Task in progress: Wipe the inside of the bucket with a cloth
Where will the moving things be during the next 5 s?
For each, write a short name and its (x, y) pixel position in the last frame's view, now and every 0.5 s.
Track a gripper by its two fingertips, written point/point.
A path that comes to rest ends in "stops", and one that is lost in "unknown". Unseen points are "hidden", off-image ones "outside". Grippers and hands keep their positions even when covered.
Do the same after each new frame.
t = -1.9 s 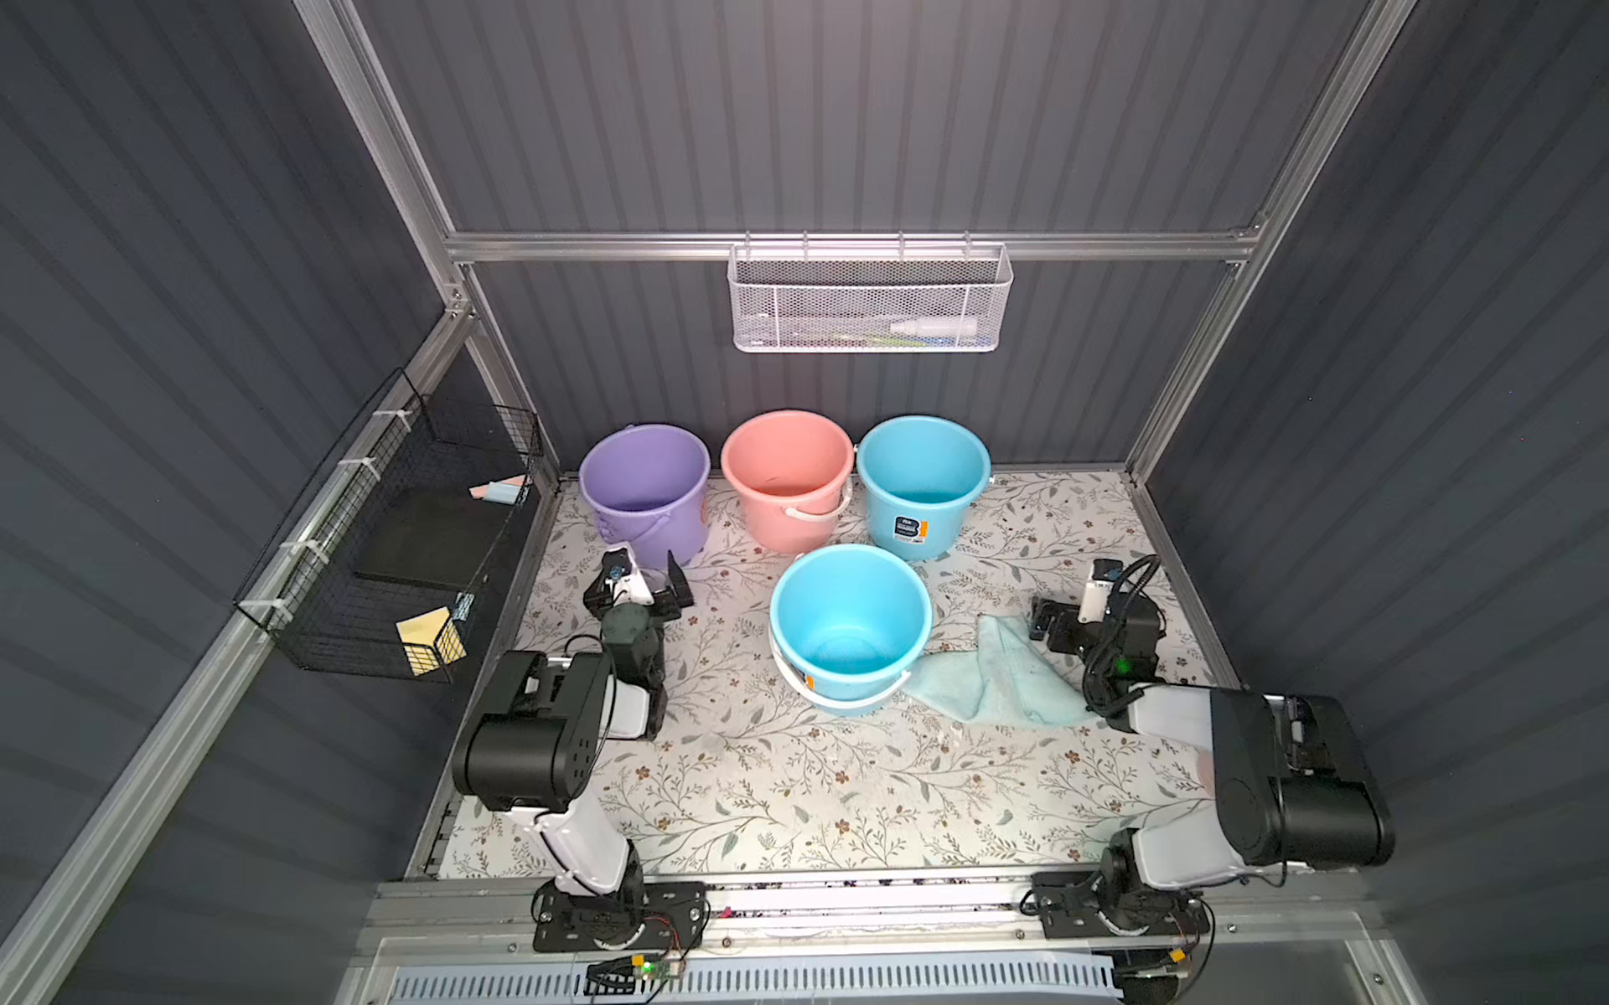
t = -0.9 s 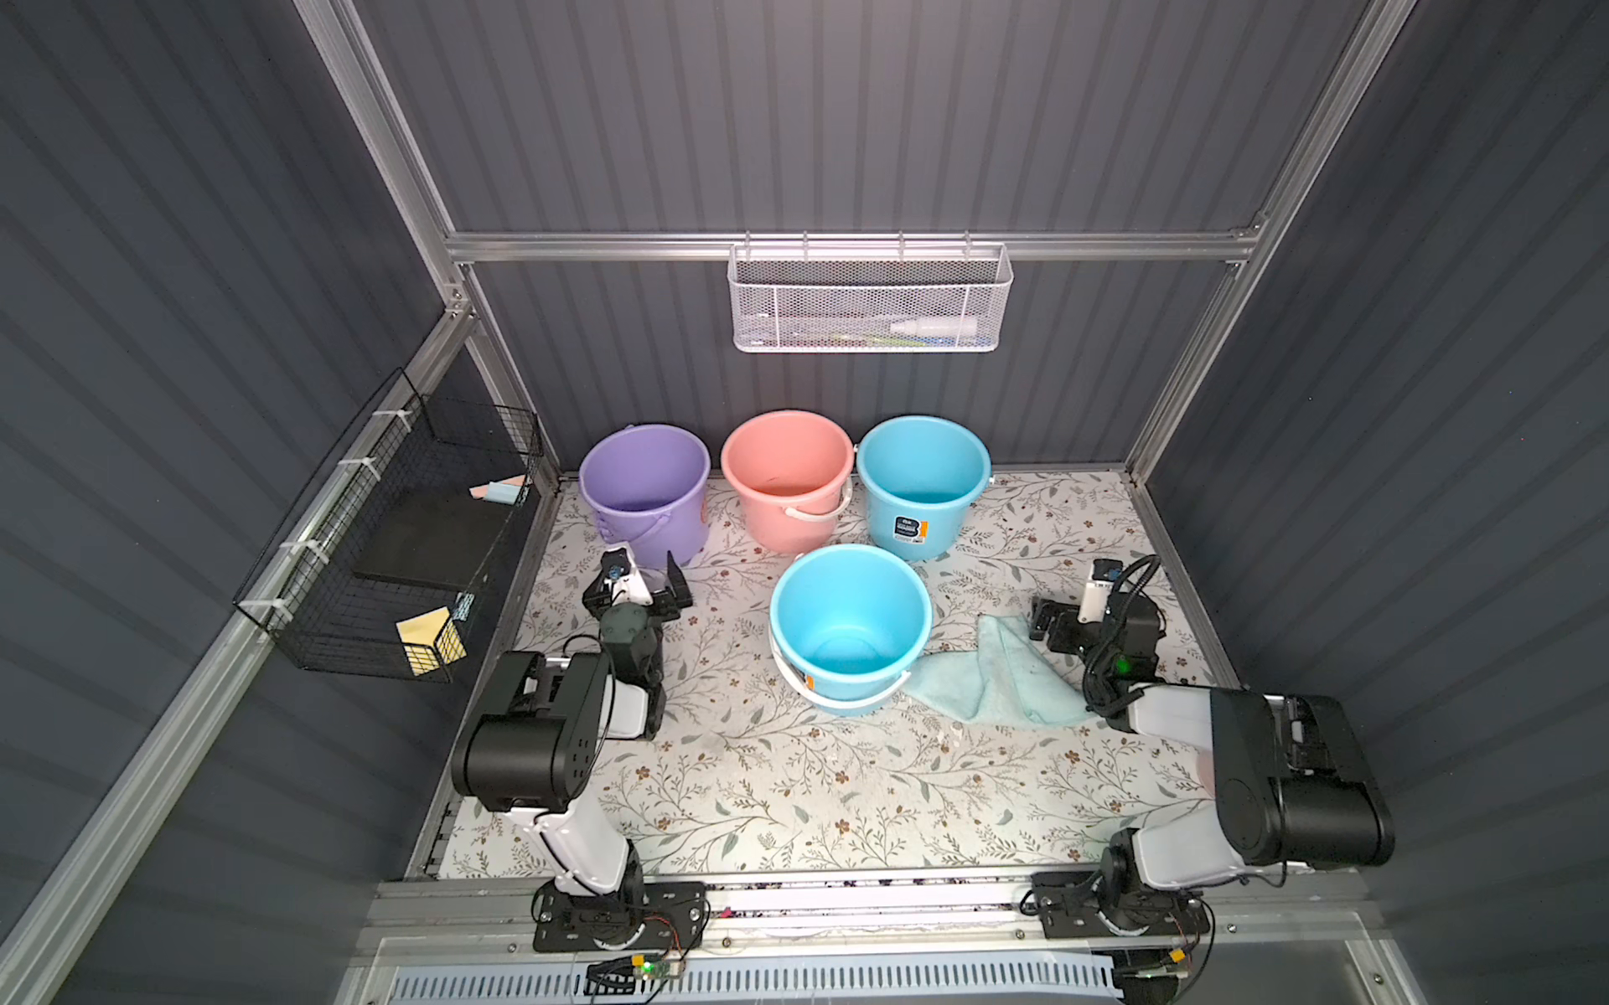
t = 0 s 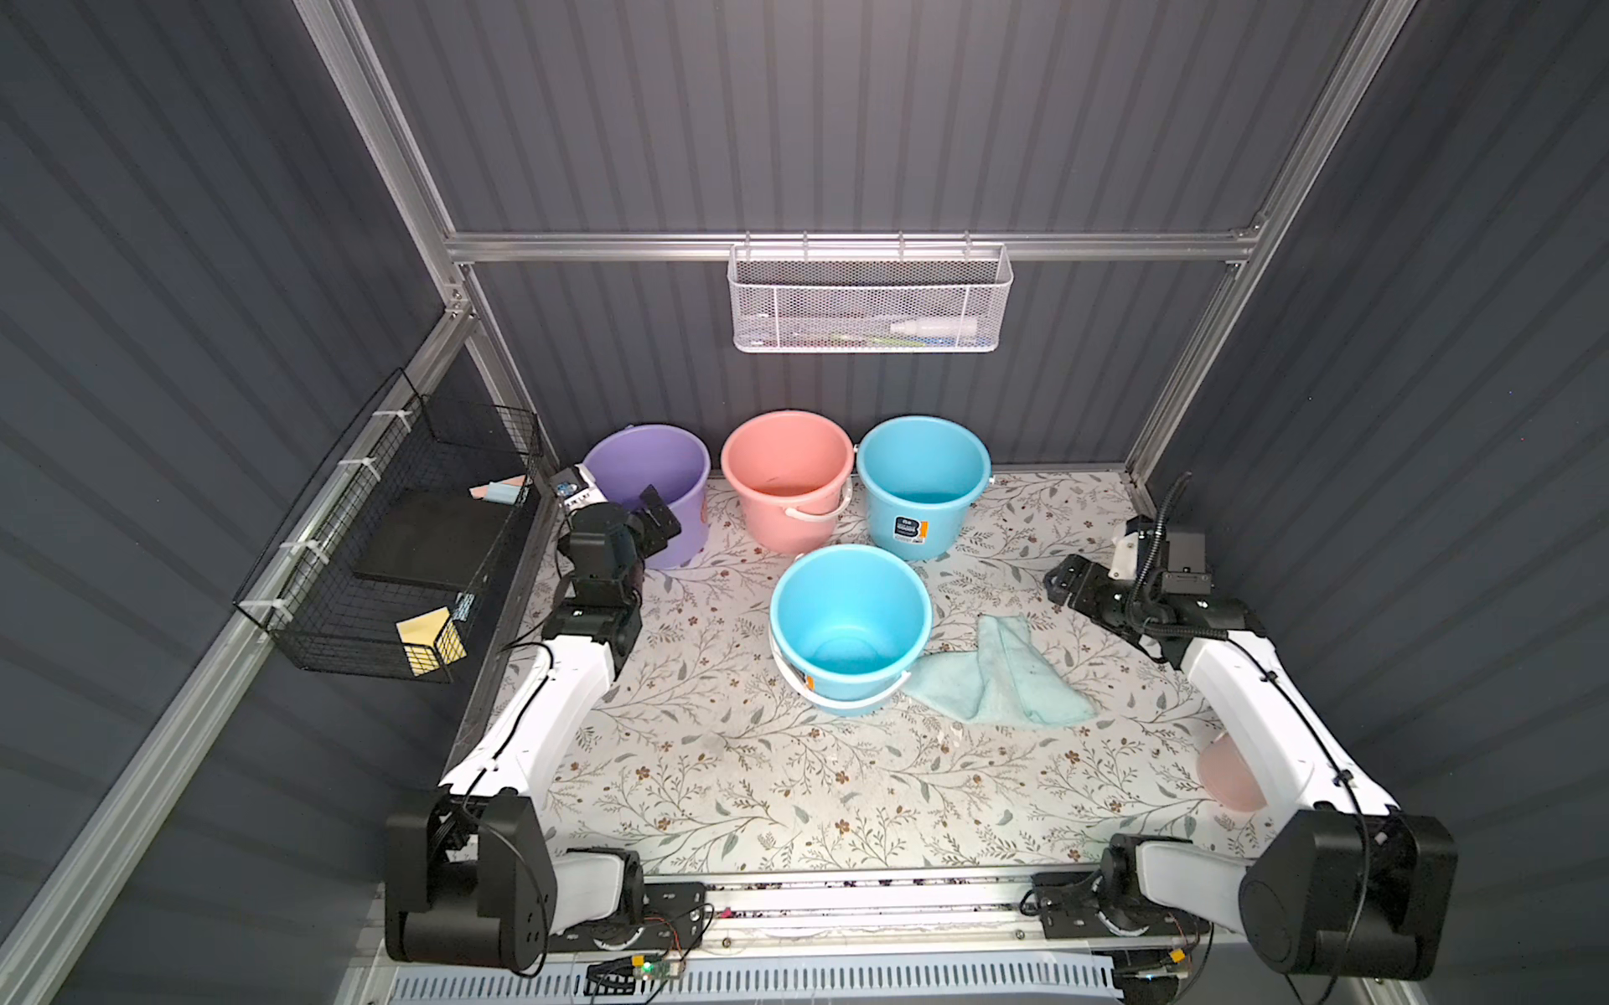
pale mint cloth: (1001, 681) (1001, 681) (1003, 682) (1018, 688) (1035, 695) (1031, 688) stops
robot's left gripper: (596, 521)/(654, 490) (621, 531)/(679, 505) (629, 534)/(686, 509) (632, 536)/(688, 511) (633, 526)/(689, 501) (634, 526)/(691, 502) (632, 525)/(689, 500) (631, 522)/(689, 497) (634, 505)/(690, 480) (658, 522)/(712, 500) (663, 541)/(716, 520)
robot's right gripper: (1044, 580)/(1093, 605) (969, 658)/(1021, 663) (932, 673)/(974, 681) (996, 685)/(1041, 704) (957, 683)/(1001, 692) (975, 714)/(987, 717) (990, 667)/(994, 669) (1037, 680)/(1064, 698) (1067, 632)/(1111, 657) (1031, 634)/(1080, 652) (996, 672)/(1043, 679)

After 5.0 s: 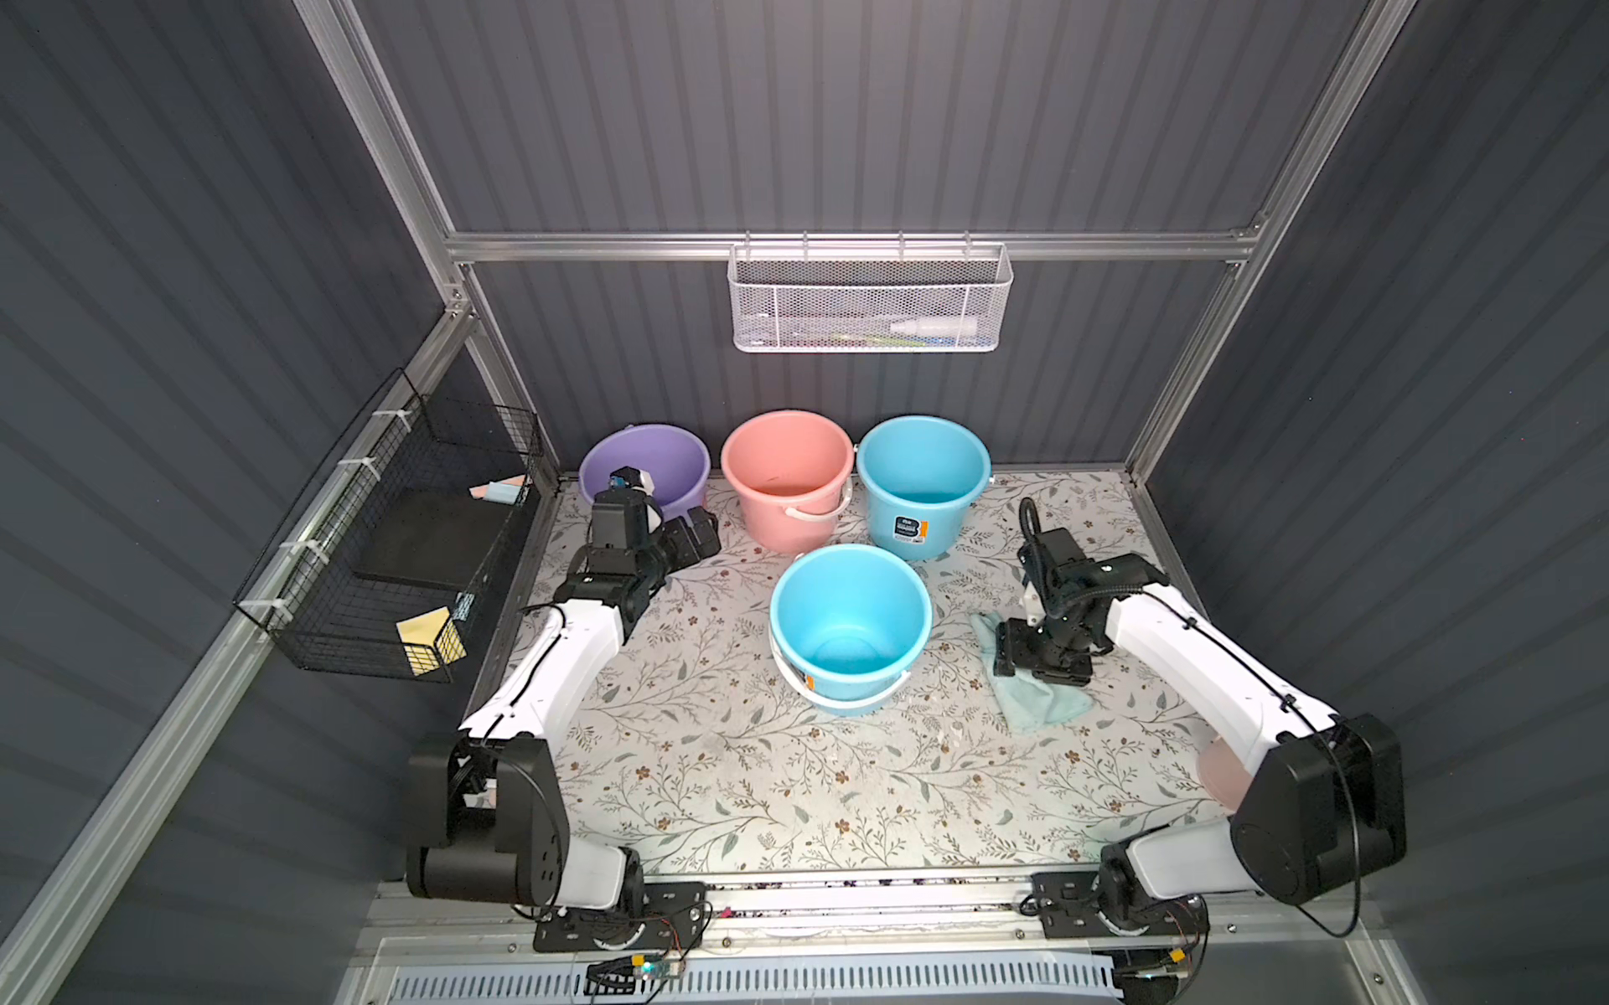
blue bucket with white handle: (850, 628) (850, 628) (850, 628) (850, 628) (850, 628) (862, 633) (865, 633) (865, 628) (870, 593) (882, 600) (893, 606)
pale mint cloth: (1026, 678) (1026, 678) (1019, 650) (994, 589) (902, 520) (857, 578) (860, 611) (857, 613) (865, 593) (871, 604) (877, 615)
robot's left gripper: (663, 541)/(716, 520) (660, 523)/(713, 499) (677, 527)/(731, 503) (691, 525)/(745, 502) (735, 560)/(777, 538) (781, 600)/(806, 585) (779, 621)/(803, 606) (798, 623)/(805, 618) (801, 579)/(809, 577) (827, 577)/(836, 578) (832, 585)/(841, 586)
robot's right gripper: (996, 672)/(1043, 679) (990, 690)/(1042, 690) (1014, 695)/(1024, 695) (1021, 612)/(1025, 612) (934, 554)/(938, 553) (887, 600)/(890, 599) (888, 627)/(891, 626) (891, 638)/(894, 637) (898, 632)/(902, 631) (879, 619)/(882, 617) (882, 607)/(885, 605)

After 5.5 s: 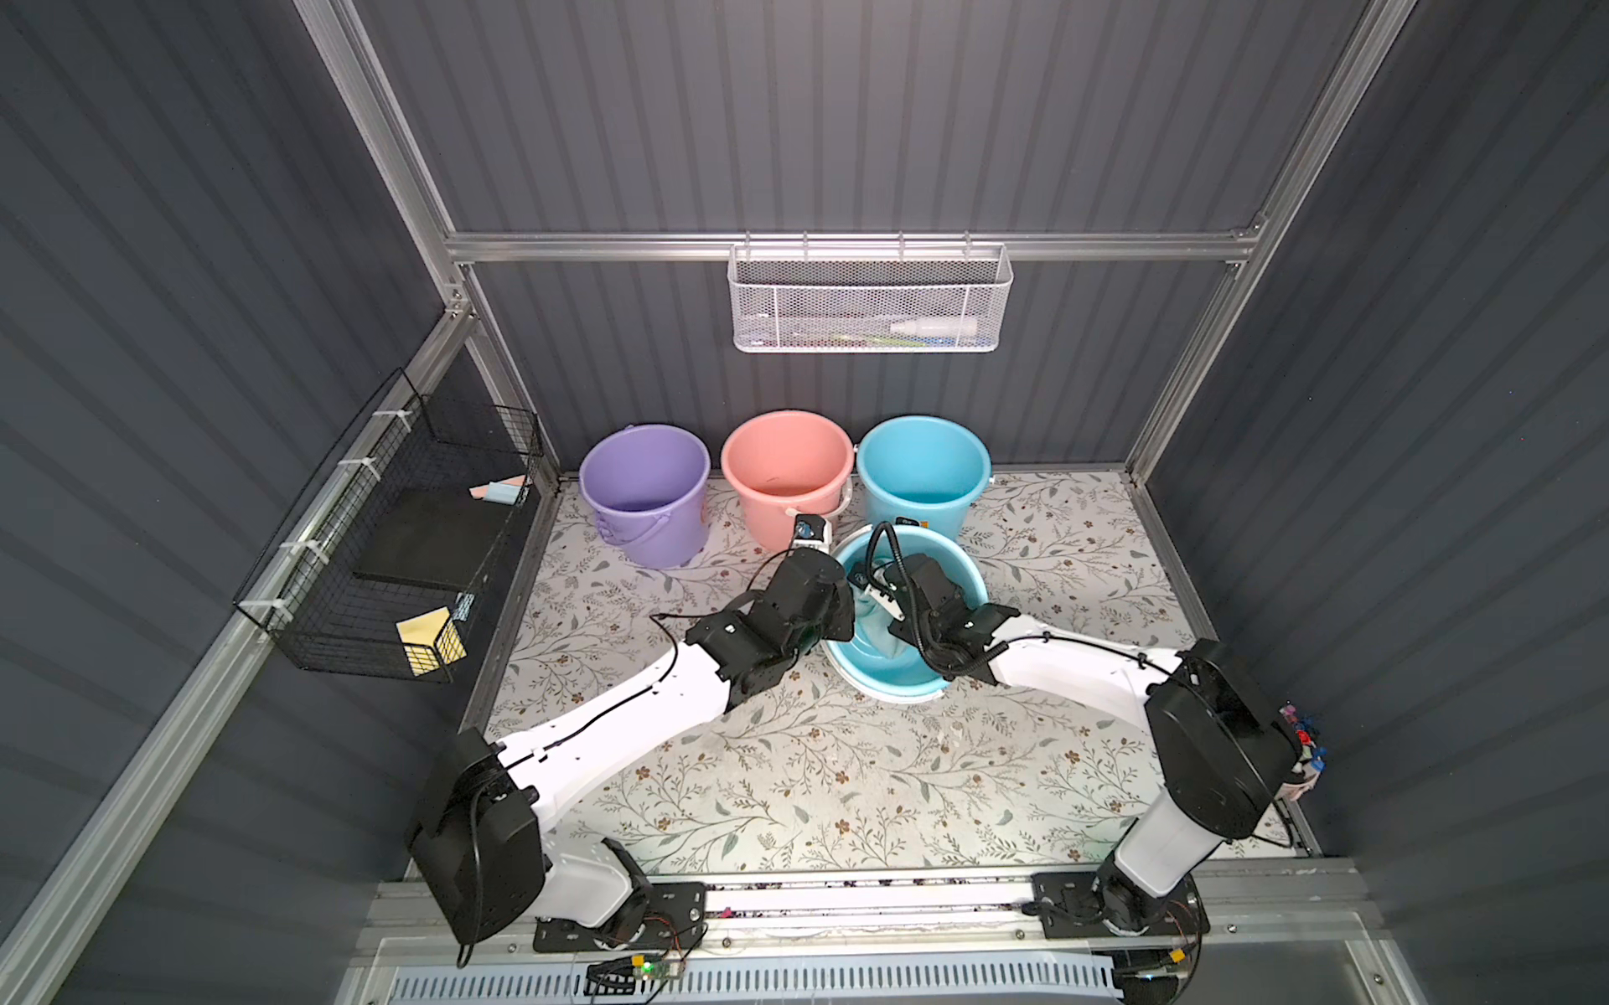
blue bucket with white handle: (905, 613) (901, 623) (898, 631) (899, 634) (906, 641) stops
pale mint cloth: (882, 626) (877, 641) (873, 652) (876, 646) (891, 658) (882, 677) (874, 668) (873, 643) (878, 634) (880, 662) (875, 678)
robot's left gripper: (830, 586)/(839, 587) (836, 599)/(844, 600) (831, 599)/(839, 600) (835, 602)/(843, 603) (837, 609)/(845, 610) (834, 619)/(842, 621) (835, 614)/(843, 616) (842, 598)/(850, 599) (832, 607)/(841, 608) stops
robot's right gripper: (913, 590)/(914, 587) (917, 662)/(918, 658) (866, 666)/(868, 663) (883, 620)/(885, 618) (930, 637)/(932, 634) (912, 703)/(913, 700) (870, 698)/(871, 695) (877, 651)/(880, 649) (913, 620)/(916, 618) (936, 663)/(937, 659) (898, 704)/(900, 701)

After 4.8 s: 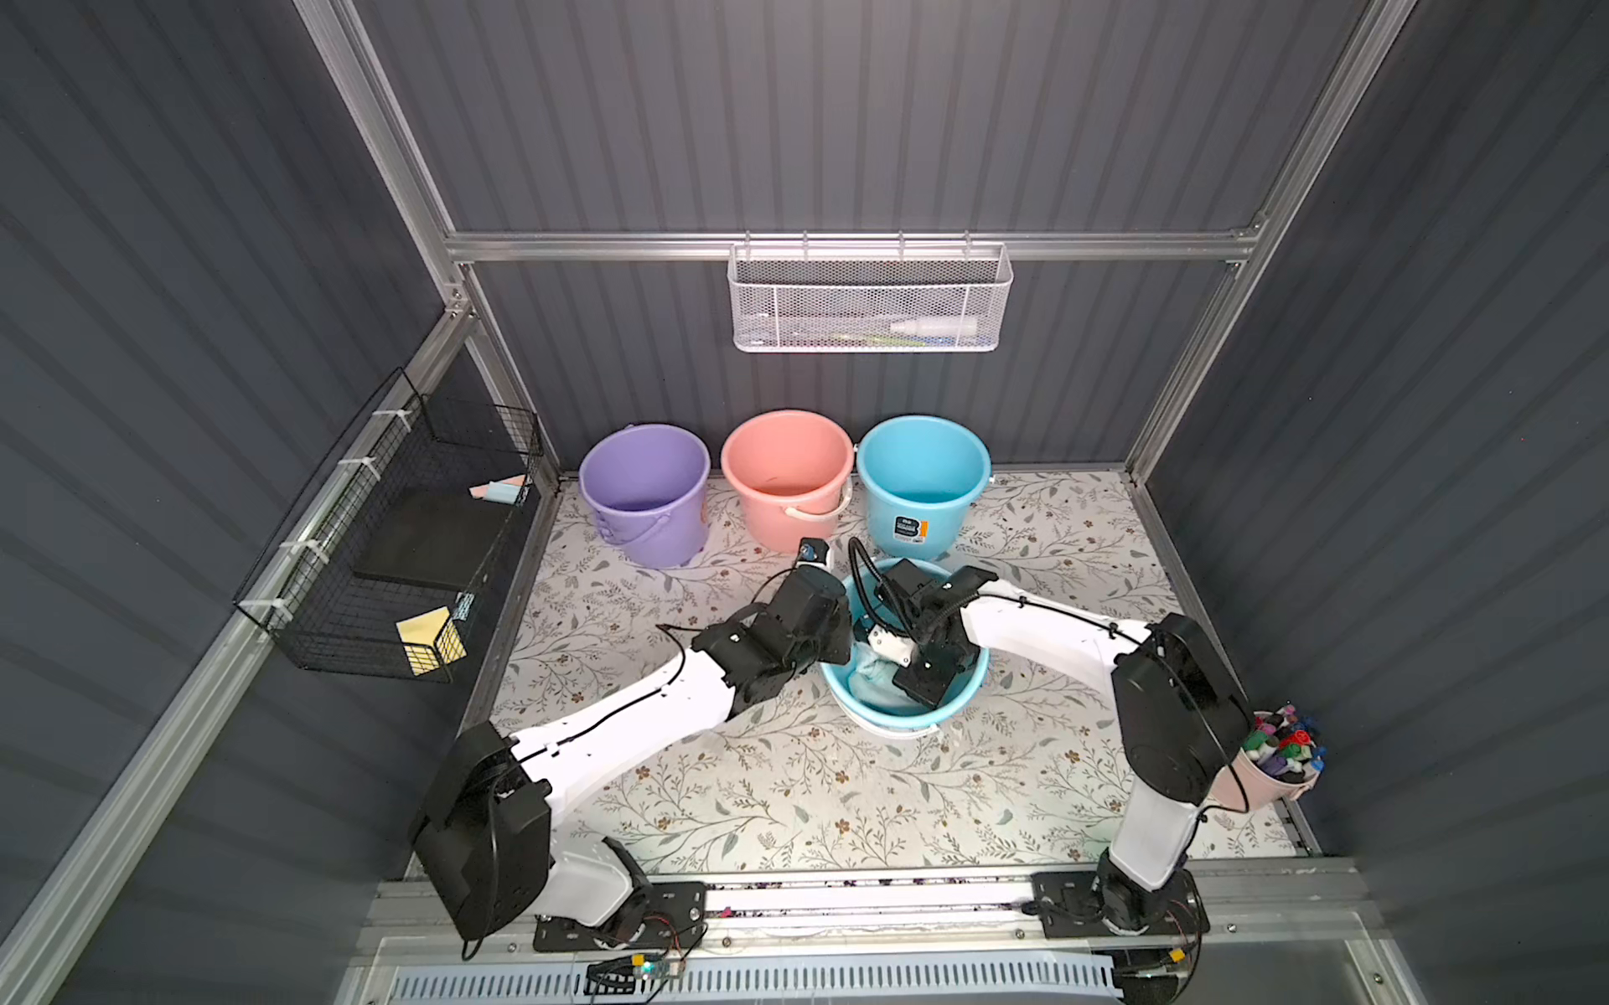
pale mint cloth: (880, 681) (878, 668) (893, 643) (896, 614) (879, 606) (867, 632) (862, 672) (864, 691) (890, 687) (905, 690) (890, 696)
robot's right gripper: (917, 697)/(919, 694) (889, 687)/(891, 684) (925, 635)/(927, 632) (925, 590)/(925, 586) (892, 589)/(891, 585) (893, 626)/(892, 622) (886, 642)/(885, 638) (876, 653)/(875, 649) (918, 645)/(918, 641) (953, 640)/(951, 636) (924, 664)/(922, 660)

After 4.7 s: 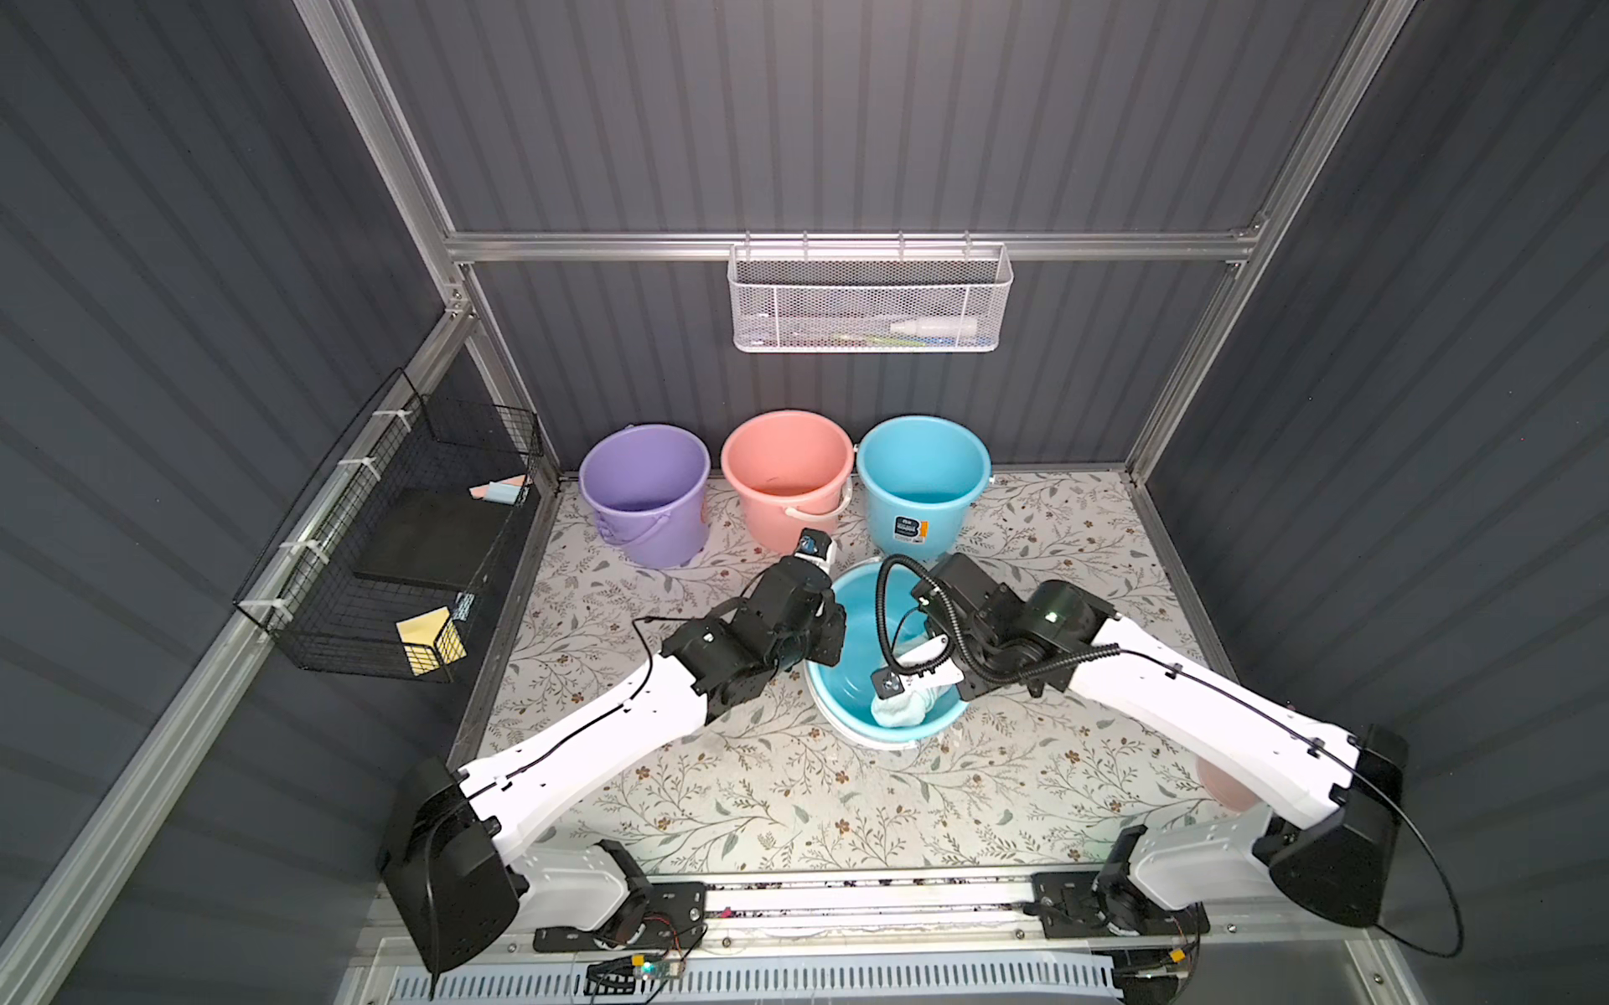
pale mint cloth: (905, 693) (881, 698) (867, 701) (868, 694) (885, 663) (875, 666) (862, 683) (850, 678) (850, 673) (864, 666) (866, 670)
robot's right gripper: (946, 652)/(944, 648) (912, 670)/(911, 667) (892, 687)/(891, 683) (903, 672)/(902, 668) (930, 648)/(930, 644) (920, 658)/(924, 656) (885, 706)/(888, 705) (877, 693)/(881, 692) (865, 691)/(868, 690) (903, 683)/(906, 682) (868, 694)/(871, 694)

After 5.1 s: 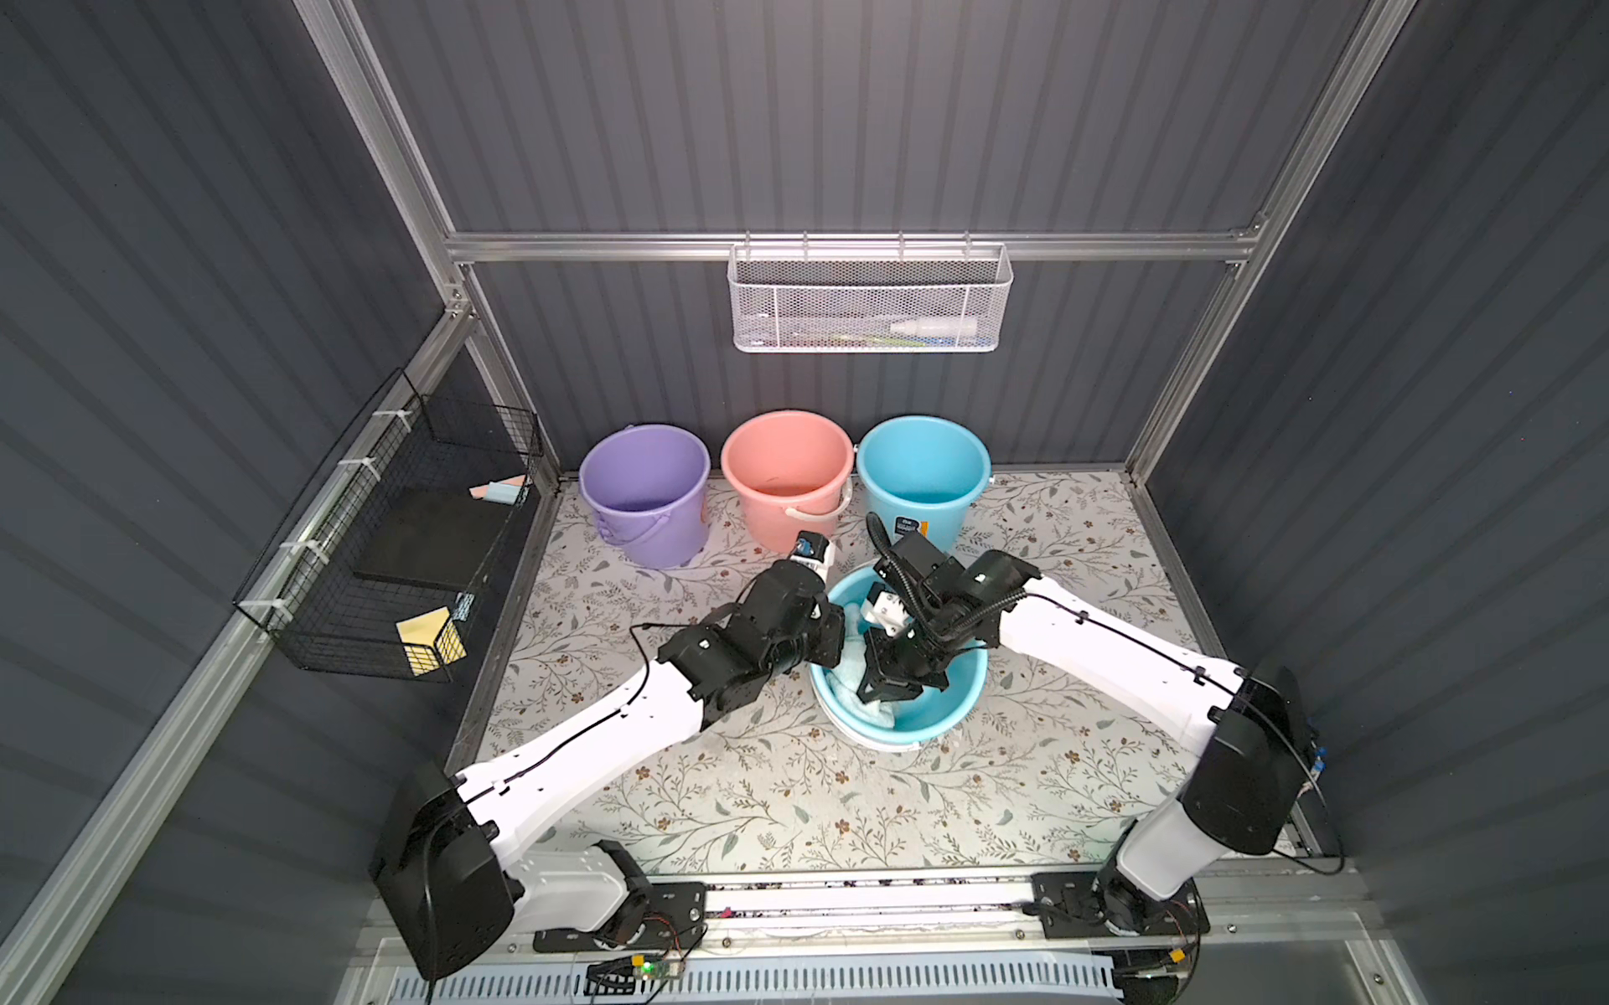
pale mint cloth: (862, 676) (864, 672) (862, 669) (871, 662) (870, 663) (870, 648) (870, 661) (883, 656) (895, 623) (895, 591) (886, 602)
robot's right gripper: (860, 699)/(864, 700) (858, 691)/(861, 692) (868, 693)/(871, 694) (876, 680)/(880, 681) (836, 658)/(839, 661) (838, 635)/(840, 638) (849, 651)/(851, 654) (873, 653)/(875, 655) (894, 615)/(897, 616) stops

